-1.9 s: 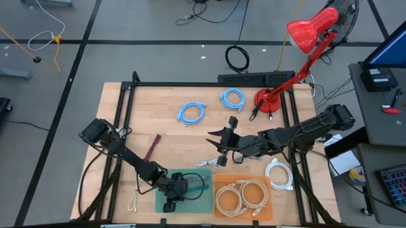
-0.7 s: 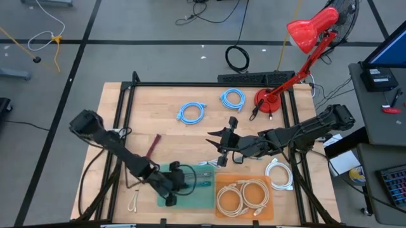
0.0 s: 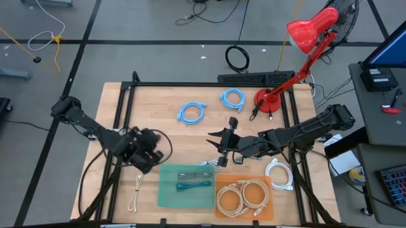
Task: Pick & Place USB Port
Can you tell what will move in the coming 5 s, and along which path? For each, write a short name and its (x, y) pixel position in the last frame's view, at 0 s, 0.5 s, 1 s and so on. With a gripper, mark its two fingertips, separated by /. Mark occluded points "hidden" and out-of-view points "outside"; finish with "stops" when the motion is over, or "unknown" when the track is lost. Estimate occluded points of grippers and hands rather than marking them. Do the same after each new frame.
maroon bundled cable: (152, 149) (152, 149) (153, 150) (155, 151) (155, 150) (153, 149) (156, 150) (169, 170) (184, 183) (191, 190) (194, 192)
robot's left gripper: (158, 139)/(158, 139) (142, 135)/(149, 141) (143, 140)/(150, 146) (149, 142)/(156, 148) (150, 147)/(157, 154) (143, 148)/(150, 154) (151, 153)/(152, 153) (170, 170)/(170, 171) (180, 186)/(180, 186) (189, 194)/(189, 194) (192, 188)/(191, 191)

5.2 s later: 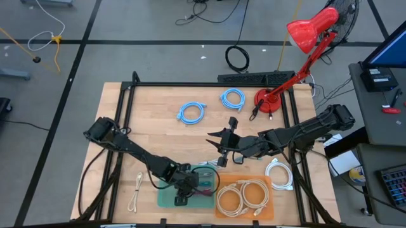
maroon bundled cable: (195, 192) (195, 192) (195, 192) (195, 191) (196, 189) (197, 186) (197, 184) (197, 184) (197, 184) (197, 184) (193, 187)
green tray: (186, 186) (186, 186) (186, 186) (187, 185) (188, 183) (189, 181) (190, 178) (190, 178) (190, 178) (190, 178) (185, 182)
gray bundled cable: (195, 175) (195, 175) (195, 175) (195, 174) (196, 173) (197, 171) (198, 168) (198, 168) (198, 168) (198, 168) (193, 171)
teal bundled cable: (193, 186) (193, 186) (193, 186) (194, 184) (196, 182) (197, 179) (197, 177) (197, 177) (197, 177) (197, 177) (192, 180)
robot's left gripper: (192, 187)/(192, 192) (193, 203)/(192, 204) (190, 200)/(190, 200) (187, 198)/(187, 198) (189, 193)/(189, 193) (191, 190)/(191, 190) (191, 187)/(191, 187) (172, 180)/(172, 181) (158, 187)/(159, 188) (175, 180)/(175, 181) (168, 192)/(168, 192)
robot's right gripper: (206, 139)/(208, 134) (206, 139)/(208, 134) (206, 139)/(208, 134) (206, 139)/(208, 134) (206, 139)/(208, 134) (206, 139)/(208, 134) (206, 139)/(208, 134) (207, 139)/(208, 135) (209, 144)/(210, 139) (209, 148)/(210, 144) (209, 148)/(210, 144)

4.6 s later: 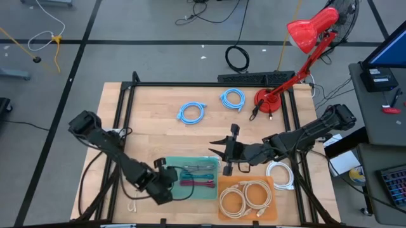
maroon bundled cable: (197, 184) (192, 188) (186, 192) (182, 195) stops
green tray: (190, 178) (184, 183) (177, 188) (173, 191) stops
gray bundled cable: (198, 168) (191, 172) (185, 177) (180, 180) stops
teal bundled cable: (197, 177) (191, 181) (185, 184) (181, 187) stops
robot's left gripper: (175, 180)/(175, 180) (166, 194)/(166, 194) (159, 209)/(159, 209) (153, 215)/(153, 215) (163, 206)/(163, 206) (174, 174)/(174, 174) (172, 139)/(173, 140) (166, 137)/(167, 137) (167, 139)/(167, 139) (170, 141)/(170, 141) (170, 141)/(171, 142)
robot's right gripper: (209, 148)/(210, 144) (209, 148)/(210, 143) (209, 148)/(210, 143) (209, 147)/(210, 142) (209, 147)/(210, 142) (210, 148)/(211, 143) (221, 148)/(222, 144) (226, 130)/(229, 127) (245, 121)/(248, 118) (238, 103)/(241, 99) (231, 102)/(235, 96)

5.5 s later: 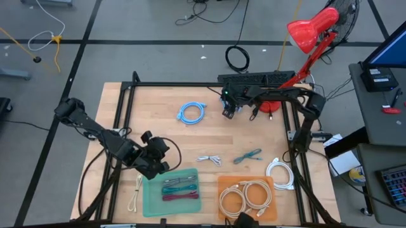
blue coiled cable: (233, 99) (233, 99) (234, 101) (244, 118) (251, 152) (252, 192) (255, 192) (257, 193) stops
robot's right gripper: (227, 106)/(231, 99) (228, 108)/(232, 102) (230, 109)/(231, 108) (233, 119)/(234, 118) (247, 170)/(248, 169) (247, 202)/(247, 201) (249, 200)/(250, 200) (252, 199)/(253, 198) (253, 201)/(256, 199) (247, 197)/(250, 195) (223, 183)/(225, 180)

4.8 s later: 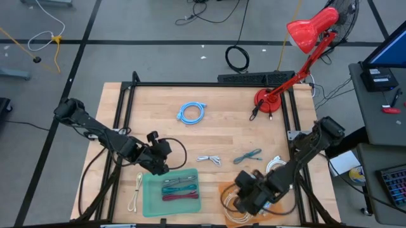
robot's left gripper: (171, 150)/(172, 151) (171, 157)/(172, 158) (171, 167)/(171, 168) (171, 175)/(171, 176) (171, 175)/(171, 175) (170, 175)/(170, 176) (170, 178)/(170, 179) (173, 178)/(173, 179) (175, 177)/(175, 178) (174, 179)/(174, 180) (172, 181)/(172, 182)
robot's right gripper: (236, 192)/(238, 189) (212, 159)/(214, 156) (204, 140)/(205, 136) (203, 114)/(204, 112) (202, 119)/(202, 116) (198, 123)/(198, 115) (191, 141)/(191, 133) (196, 86)/(200, 81) (197, 96)/(201, 91) (194, 105)/(198, 100) (200, 108)/(203, 103)

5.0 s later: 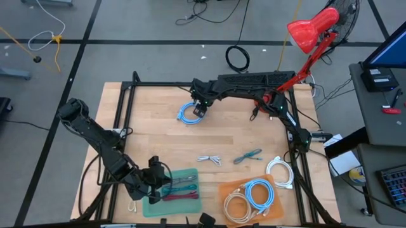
blue coiled cable: (192, 113) (193, 115) (196, 122) (200, 128) (222, 154) (243, 189) (240, 205) (239, 204) stops
robot's right gripper: (200, 108)/(203, 103) (203, 111)/(207, 106) (205, 120)/(207, 117) (205, 120)/(206, 119) (223, 138)/(223, 138) (248, 181)/(248, 180) (245, 195)/(245, 194) (239, 191)/(239, 190) (240, 187)/(240, 186) (238, 189)/(238, 186) (241, 193)/(241, 191)

